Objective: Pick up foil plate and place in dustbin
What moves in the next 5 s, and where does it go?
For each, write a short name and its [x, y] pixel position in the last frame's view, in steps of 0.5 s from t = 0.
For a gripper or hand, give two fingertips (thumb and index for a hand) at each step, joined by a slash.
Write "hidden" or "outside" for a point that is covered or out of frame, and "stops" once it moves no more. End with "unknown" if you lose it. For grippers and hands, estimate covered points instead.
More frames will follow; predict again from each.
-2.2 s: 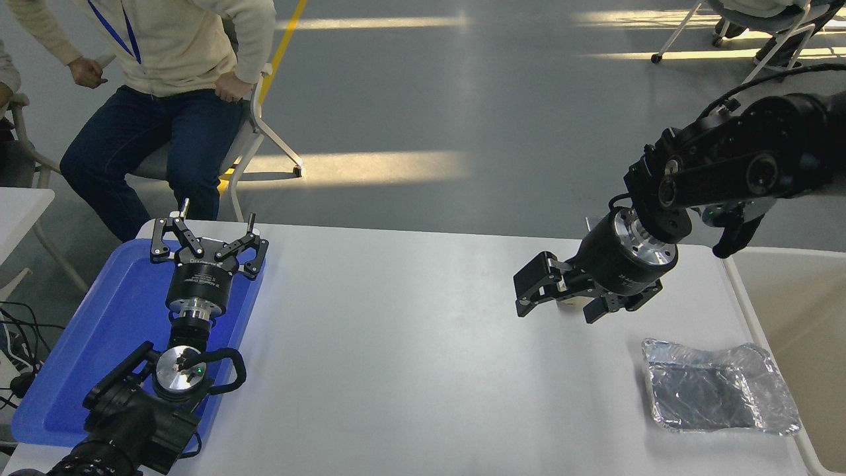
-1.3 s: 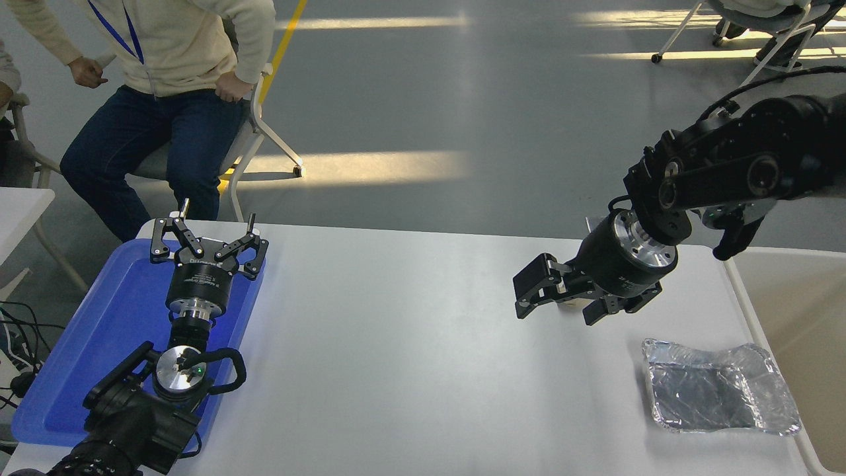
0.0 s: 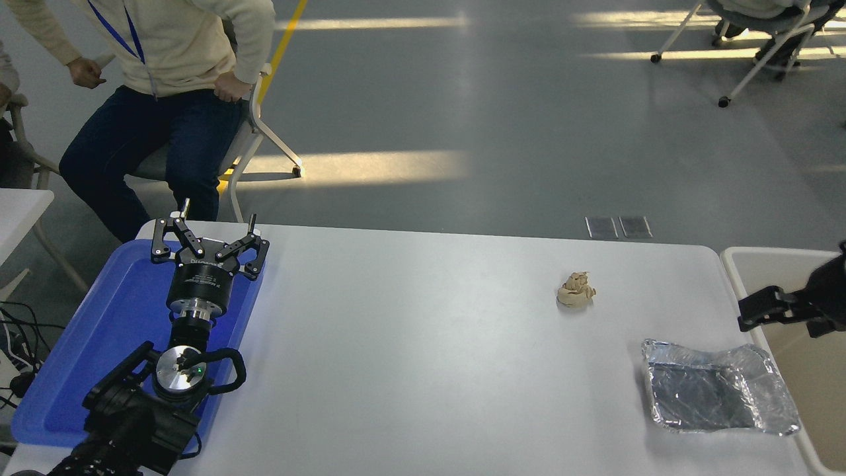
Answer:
silver foil plate: [718, 386] [718, 386] [718, 386] [718, 386] [712, 380] [708, 365] [705, 348] [718, 313] [737, 272] [767, 244] [826, 239]
robot's right gripper: [745, 325]/[811, 329] [778, 368]/[845, 367] [767, 388]/[829, 383] [768, 392]/[795, 390] [773, 396]/[773, 396] [763, 385]/[763, 385] [771, 359]/[771, 359] [787, 317]/[787, 317] [815, 272]/[815, 272] [828, 239]/[828, 239] outside

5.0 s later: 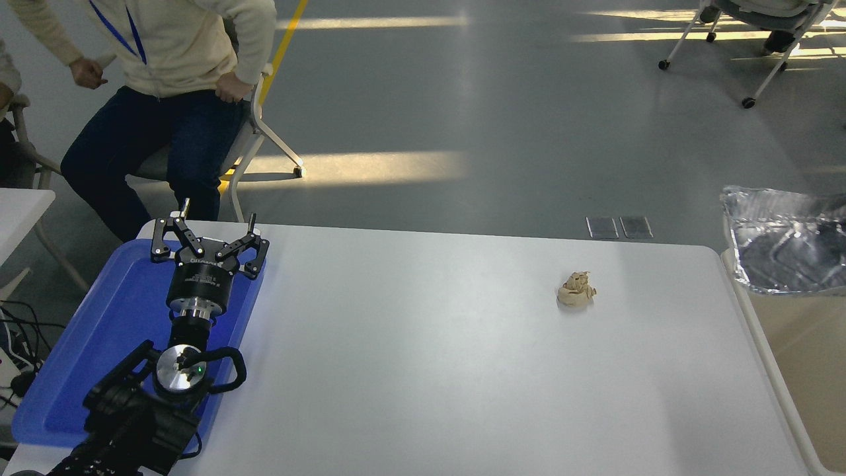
silver foil plate: [826, 239] hidden hidden [845, 316] [845, 325] [841, 351] hidden hidden hidden hidden hidden
left hand: [107, 81]/[97, 85] [106, 82]/[95, 86] [107, 81]/[97, 85] [107, 81]/[97, 85] [107, 81]/[97, 85] [107, 81]/[97, 85] [107, 81]/[97, 85] [107, 81]/[97, 85] [108, 81]/[97, 85] [108, 81]/[104, 87] [127, 90]/[128, 98]
robot's right gripper: outside outside outside outside outside outside outside outside [808, 246]/outside [743, 241]/[807, 245] [677, 254]/[738, 257]

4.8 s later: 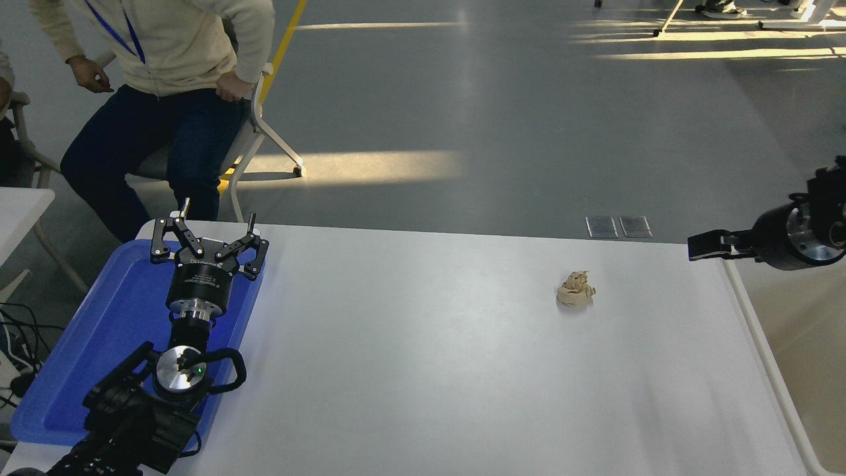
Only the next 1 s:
left hand: [108, 82]/[110, 90] [163, 106]/[166, 113] [161, 104]/[165, 115]
robot's right gripper: [701, 254]/[763, 256] [640, 264]/[701, 266] [602, 290]/[662, 293]

